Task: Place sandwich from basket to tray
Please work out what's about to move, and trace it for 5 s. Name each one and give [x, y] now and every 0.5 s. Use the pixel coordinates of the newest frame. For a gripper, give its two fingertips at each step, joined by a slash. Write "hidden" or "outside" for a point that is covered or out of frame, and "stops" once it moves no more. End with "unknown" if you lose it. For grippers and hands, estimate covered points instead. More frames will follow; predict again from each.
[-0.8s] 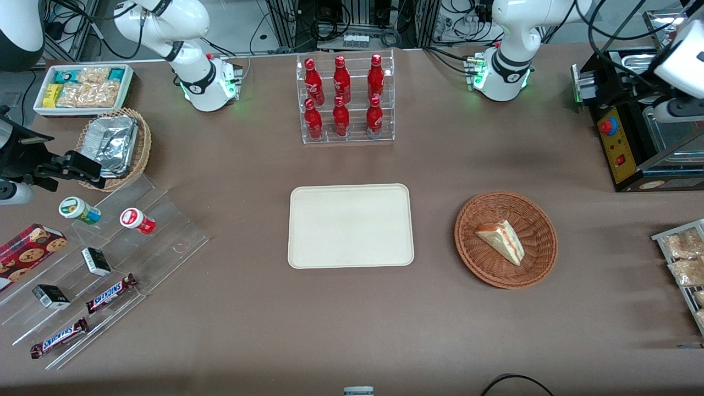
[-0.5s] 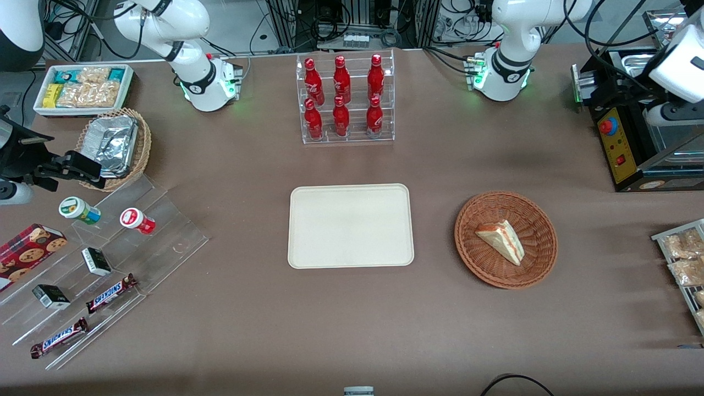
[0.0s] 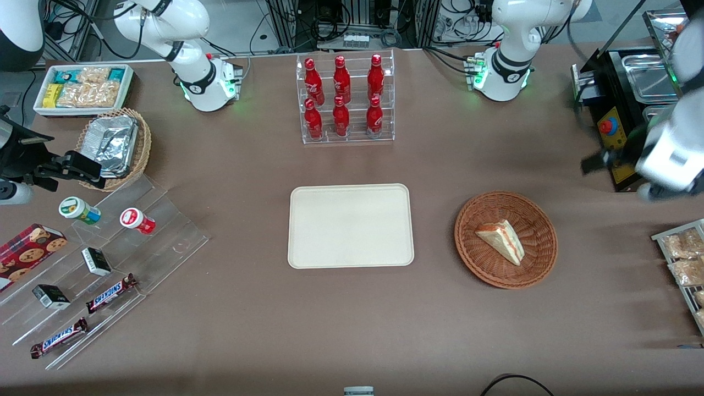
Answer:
triangular sandwich: [502, 241] [502, 241] [502, 241] [502, 241] [501, 239] [487, 230] [440, 225] [392, 221] [352, 217] stops
gripper: [585, 172]/[626, 162] [539, 233]/[562, 211] [504, 245]/[522, 221] [500, 242]/[514, 223] [502, 237]/[506, 232] [484, 215]/[487, 213] [400, 200]/[404, 199] [356, 201]/[359, 200] [350, 206]/[353, 206] [343, 212]/[363, 209] [407, 208]/[441, 193]

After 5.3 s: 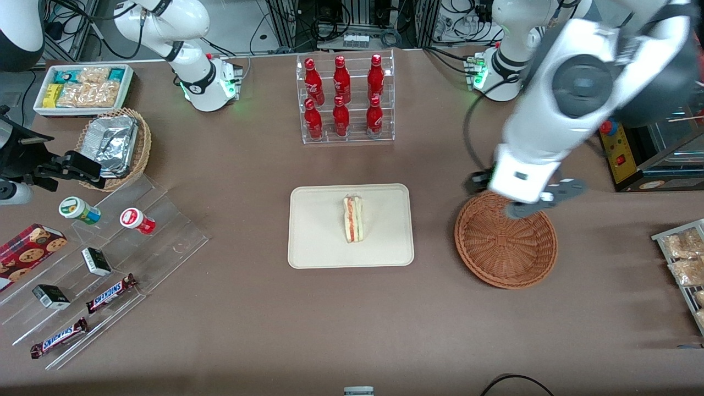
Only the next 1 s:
gripper: [475, 192]/[514, 177] [562, 177]/[606, 169] [610, 148]/[655, 142]

